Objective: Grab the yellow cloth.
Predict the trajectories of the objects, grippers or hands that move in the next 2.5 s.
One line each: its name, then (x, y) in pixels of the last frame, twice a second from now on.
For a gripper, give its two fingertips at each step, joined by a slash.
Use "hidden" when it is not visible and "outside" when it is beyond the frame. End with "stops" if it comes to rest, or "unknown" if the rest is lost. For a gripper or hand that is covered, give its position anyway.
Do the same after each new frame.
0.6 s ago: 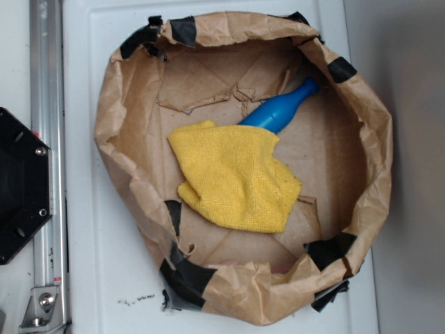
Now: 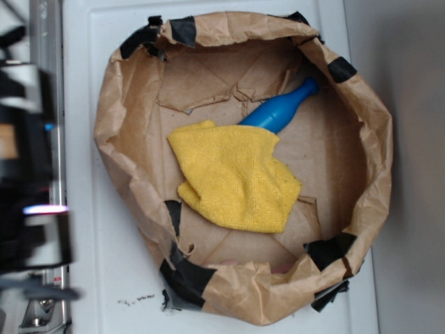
yellow cloth: (233, 177) (233, 177) (233, 177) (233, 177) (233, 156) (232, 135)
robot's right gripper: (42, 119)/(53, 226) (249, 88)/(253, 164) (282, 142)/(269, 205) (275, 171)/(249, 226) (277, 156)/(265, 190) (257, 98)/(253, 121)

